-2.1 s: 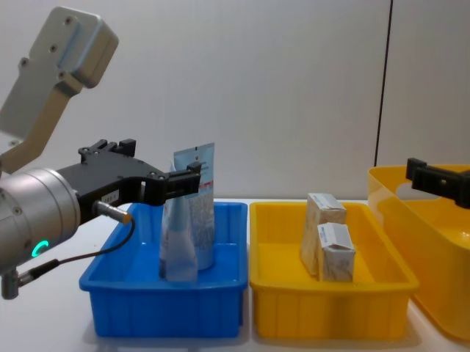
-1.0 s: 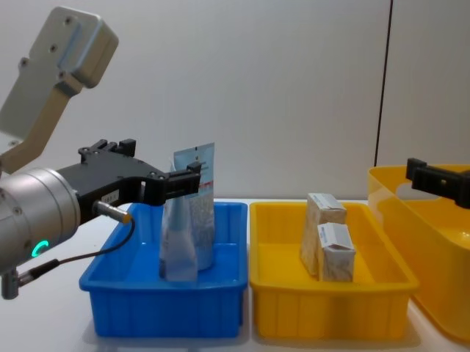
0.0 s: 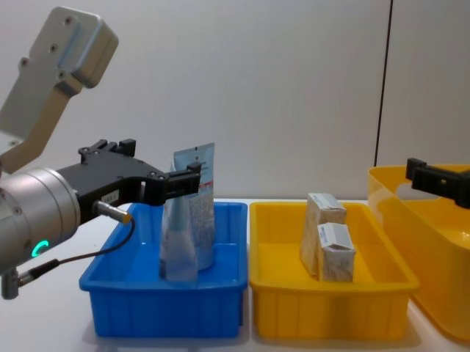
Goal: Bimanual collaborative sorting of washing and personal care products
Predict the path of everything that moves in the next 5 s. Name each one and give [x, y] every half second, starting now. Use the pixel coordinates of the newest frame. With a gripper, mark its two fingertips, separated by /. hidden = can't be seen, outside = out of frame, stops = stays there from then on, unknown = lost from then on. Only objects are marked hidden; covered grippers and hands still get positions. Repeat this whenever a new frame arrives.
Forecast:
white and yellow soap box: [336, 265] [336, 265] [336, 265] [336, 265] [336, 265] [336, 265] [337, 265] [338, 265] [338, 258] [341, 217] [349, 140]
right gripper: [412, 168]/[469, 155] [379, 189]/[429, 177] [345, 209]/[388, 199] [319, 230]/[355, 220] [309, 247]/[340, 235] [306, 253]/[336, 241] [307, 254]/[336, 243] [312, 253]/[338, 245] [320, 245]/[340, 240] [325, 203]/[346, 198] [337, 123]/[357, 119]

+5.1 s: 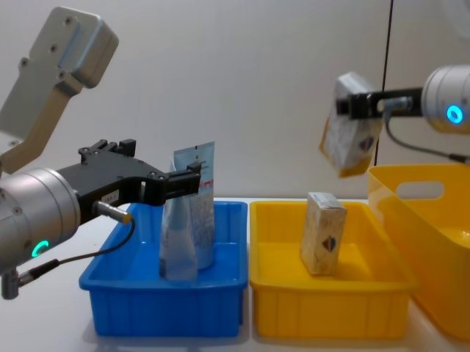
white and yellow soap box: [351, 125] [415, 109] [446, 165] [451, 205] [448, 224] stops
left gripper: [130, 145]/[196, 169] [130, 145]/[196, 169] [130, 145]/[196, 169] [130, 145]/[196, 169] [132, 148]/[198, 172] [136, 156]/[201, 180] [147, 167]/[210, 190] [157, 178]/[218, 200] [167, 185]/[224, 206] [176, 181]/[216, 197] [189, 185]/[205, 191]
right gripper: [339, 107]/[360, 103] [405, 92]/[427, 89] [433, 150]/[455, 145] [438, 185]/[466, 178] [432, 197]/[469, 186] [430, 201]/[469, 188] stops

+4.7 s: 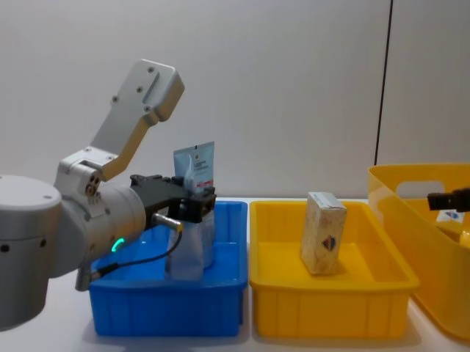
light blue and white cleanser tube: [187, 231] [186, 232] [186, 232] [194, 179] [205, 76] [223, 16] [242, 28] [258, 54] [274, 57] [275, 60] [272, 63]
left gripper: [181, 182]/[211, 194] [194, 186]/[201, 189] [194, 186]/[201, 189] [198, 129]/[206, 132] [208, 28]/[216, 29] [224, 1]/[232, 1] [239, 0]/[247, 0] [255, 12]/[264, 13] [274, 12]/[283, 14] stops
right gripper: [430, 201]/[469, 188] [430, 201]/[469, 188] [430, 201]/[469, 188] [430, 201]/[469, 188] [430, 201]/[469, 188] [421, 195]/[469, 181] [393, 174]/[447, 156] [351, 144]/[404, 122] [307, 116]/[356, 87] [290, 105]/[338, 75] [280, 100]/[328, 69]

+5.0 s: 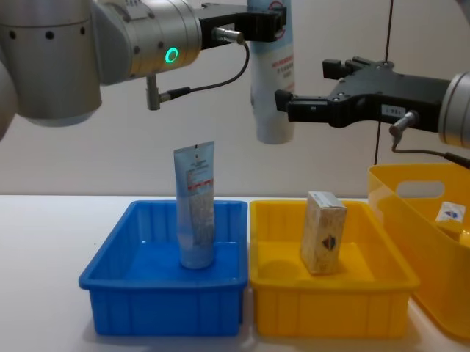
light blue and white cleanser tube: [272, 63] [273, 56] [277, 51] [285, 53] [289, 56] [290, 57] [289, 57] [287, 59] [293, 60] [339, 56] [397, 55]
left gripper: [273, 14]/[282, 15] [275, 5]/[284, 6] [279, 0]/[288, 1] [287, 0]/[296, 1] [293, 1]/[302, 3] [295, 3]/[304, 4] [296, 3]/[305, 4] [287, 1]/[311, 5] [271, 0]/[324, 6] [261, 0]/[331, 7] [258, 0]/[333, 7]
right gripper: [280, 100]/[328, 69] [279, 104]/[327, 76] [273, 109]/[320, 82] [265, 110]/[311, 85] [258, 108]/[302, 87] [256, 105]/[293, 89] [258, 101]/[289, 90] [260, 101]/[289, 90] [271, 101]/[300, 91] [320, 95]/[348, 86] [379, 93]/[408, 86]

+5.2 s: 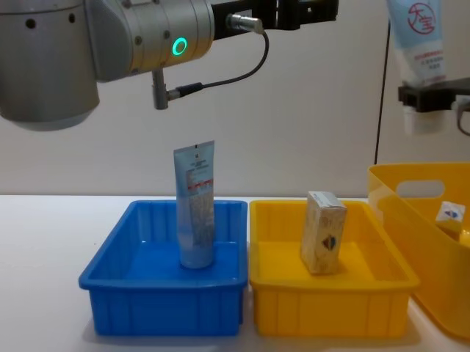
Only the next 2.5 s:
light blue and white cleanser tube: [419, 56] [422, 86] [426, 116] [430, 146] [436, 193] [456, 200]
right gripper: [402, 94]/[431, 88] [412, 121]/[437, 111] [423, 149]/[443, 135] [433, 177]/[449, 158] [437, 191]/[463, 166] [437, 198]/[469, 168]

